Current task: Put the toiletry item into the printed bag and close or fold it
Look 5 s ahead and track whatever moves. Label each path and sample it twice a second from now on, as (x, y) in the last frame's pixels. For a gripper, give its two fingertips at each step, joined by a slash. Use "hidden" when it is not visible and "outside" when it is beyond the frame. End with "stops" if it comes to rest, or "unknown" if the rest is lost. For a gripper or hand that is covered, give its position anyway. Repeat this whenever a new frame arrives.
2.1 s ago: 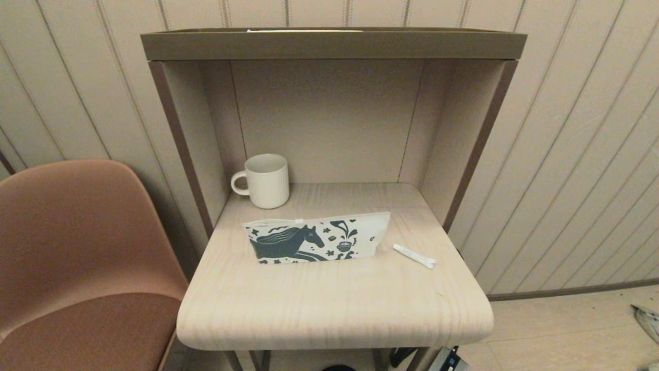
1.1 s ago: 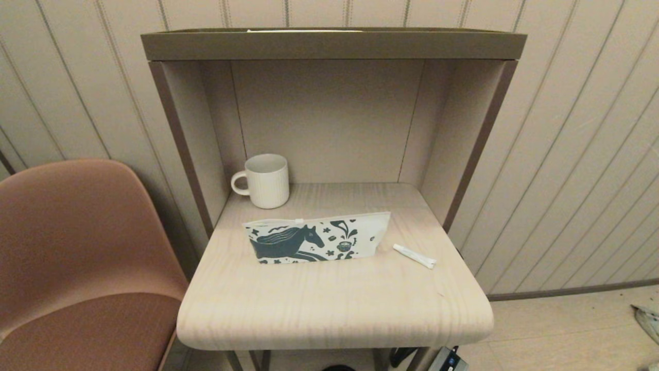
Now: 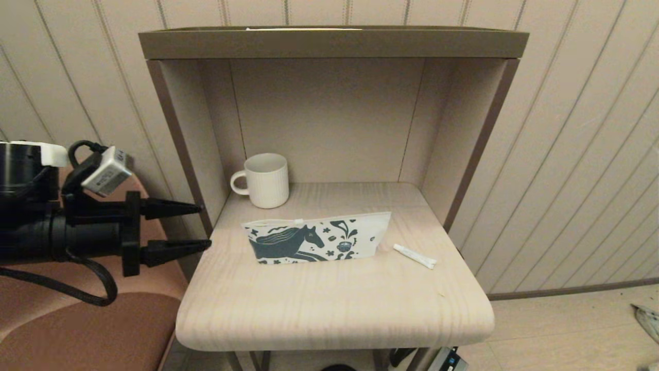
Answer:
horse-print zip bag: (316, 239) (316, 239) (316, 239) (316, 239) (316, 239) (314, 229) (312, 217) (331, 224) (355, 239) (364, 255) (368, 256)
robot's left gripper: (199, 204)/(209, 235) (230, 212)/(240, 249) (252, 210)/(262, 247) (270, 209)/(282, 248) (272, 213)/(281, 243) (276, 229)/(276, 230) (272, 222)/(272, 223) (279, 227)/(279, 228) (300, 235)/(300, 236) (306, 250)/(306, 251) (309, 247)/(310, 248)
robot's right gripper: outside outside outside outside outside outside outside outside outside (577, 132)/(578, 132) (475, 213)/(475, 211)

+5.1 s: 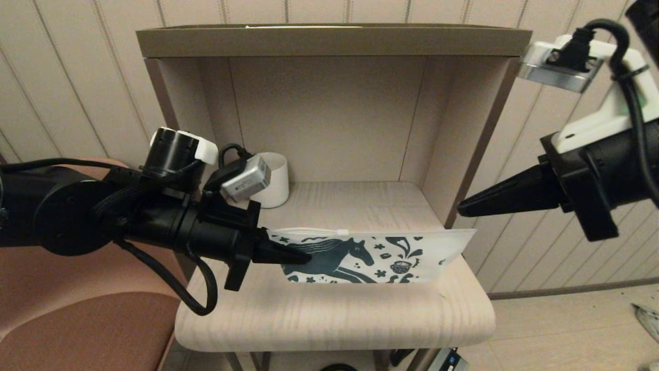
horse-print zip bag: (369, 256) (374, 259) (378, 263) stops
robot's left gripper: (309, 247)/(309, 249) (316, 252)/(316, 253) (320, 254)/(320, 256) stops
robot's right gripper: (457, 212)/(457, 210) (423, 241)/(422, 238) (390, 278)/(383, 230) (357, 275)/(358, 219) (346, 267)/(350, 211) (344, 272)/(351, 210) (344, 268)/(351, 205) (341, 272)/(349, 207) stops

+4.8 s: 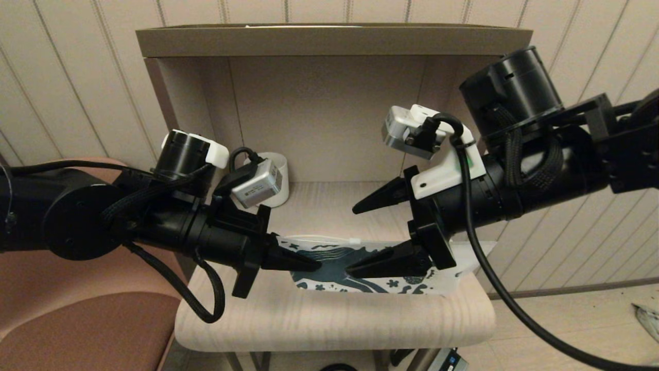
horse-print zip bag: (380, 266) (380, 266) (380, 265) (378, 263) (380, 265) (383, 267) (385, 269) (389, 275) (384, 272) (355, 241) (335, 213)
robot's left gripper: (320, 256)/(321, 257) (320, 256)/(321, 257) (320, 256)/(321, 257) (321, 256)/(321, 257) (321, 257)/(321, 259) (323, 260)/(323, 261) (324, 262)/(324, 263) (327, 264)/(327, 266) (327, 266)/(327, 268) (308, 236)/(308, 237) (287, 207)/(287, 208)
robot's right gripper: (342, 276)/(350, 211) (342, 275)/(350, 211) (345, 246)/(347, 232) (347, 242)/(348, 238) (382, 249)/(383, 245) (432, 243)/(432, 239) (472, 238)/(472, 235) (469, 251)/(469, 224) (470, 212)/(476, 182) (465, 203)/(484, 184) (434, 232)/(457, 209)

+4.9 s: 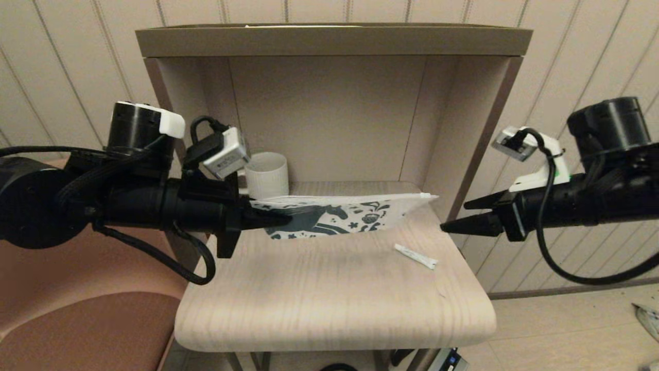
horse-print zip bag: (336, 214) (334, 211) (332, 208) (332, 208) (333, 209) (334, 210) (336, 213) (339, 215) (350, 215) (359, 217) (362, 220)
small white toiletry tube: (415, 256) (415, 256) (415, 256) (415, 256) (415, 256) (418, 253) (426, 249) (434, 242) (458, 210) (433, 216) (393, 240)
robot's left gripper: (290, 211)/(290, 212) (285, 202)/(285, 203) (285, 203)/(285, 204) (285, 204)/(286, 206) (285, 206)/(286, 207) (286, 205)/(286, 206) (286, 206)/(286, 207) (292, 211)/(292, 212) (308, 209)/(308, 210) (315, 215)/(315, 216) (315, 215)/(315, 216)
robot's right gripper: (440, 227)/(463, 205) (423, 242)/(446, 215) (409, 247)/(433, 220) (399, 257)/(424, 231) (397, 262)/(422, 235) (402, 262)/(417, 244) (409, 255)/(410, 254) (423, 241)/(424, 240) (460, 203)/(461, 201) (416, 211)/(417, 210) (376, 242)/(377, 241)

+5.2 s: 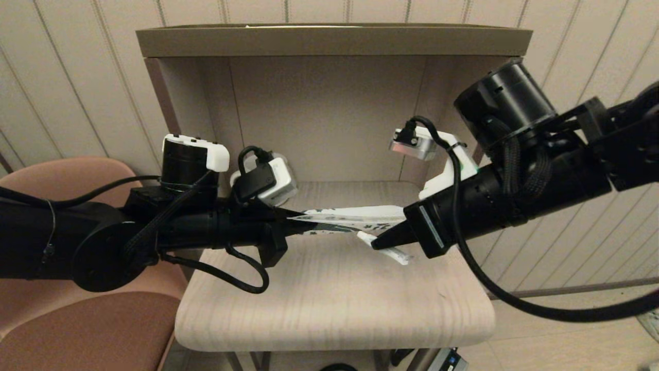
small white toiletry tube: (384, 247) (377, 237) (374, 231) (376, 238) (378, 245) (373, 244) (365, 237) (358, 226) (358, 220) (367, 220) (373, 219)
robot's left gripper: (315, 215)/(315, 216) (315, 216)/(315, 217) (318, 220)/(318, 221) (318, 220)/(318, 221) (318, 220)/(318, 221) (317, 219)/(318, 221) (320, 223)/(321, 224) (326, 229)/(326, 230) (331, 236)/(332, 238) stops
robot's right gripper: (370, 246)/(372, 245) (364, 236)/(366, 235) (361, 231)/(362, 230) (359, 234)/(361, 233) (364, 245)/(366, 244) (361, 244)/(362, 243) (354, 238)/(355, 237) (346, 223)/(347, 222) (348, 219)/(350, 218) (355, 221)/(356, 220) (361, 218)/(363, 217)

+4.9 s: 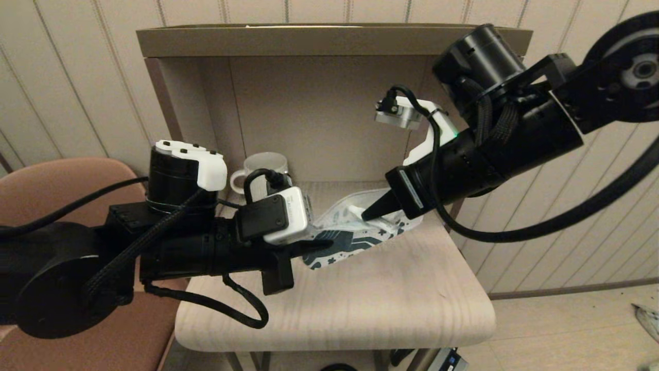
horse-print zip bag: (366, 225) (375, 224) (378, 224) (381, 227) (385, 231) (388, 231) (390, 226) (393, 224) stops
small white toiletry tube: (372, 218) (384, 225) (398, 217) (399, 211) (376, 214) (373, 215) (385, 199) (397, 202) (399, 209) (399, 197) (403, 205)
robot's left gripper: (332, 233)/(332, 235) (345, 233)/(345, 235) (353, 235)/(353, 236) (358, 240)/(358, 242) (360, 244)/(360, 246) (364, 239)/(365, 241) (364, 237)/(364, 239) (363, 234)/(364, 235) stops
robot's right gripper: (361, 219)/(362, 218) (371, 223)/(373, 223) (385, 216)/(387, 215) (388, 206)/(389, 204) (365, 213)/(365, 211) (363, 212)/(363, 210) (373, 192)/(374, 190) (384, 201)/(384, 199) (386, 206)/(387, 204) (385, 190)/(386, 188) (390, 203)/(390, 201)

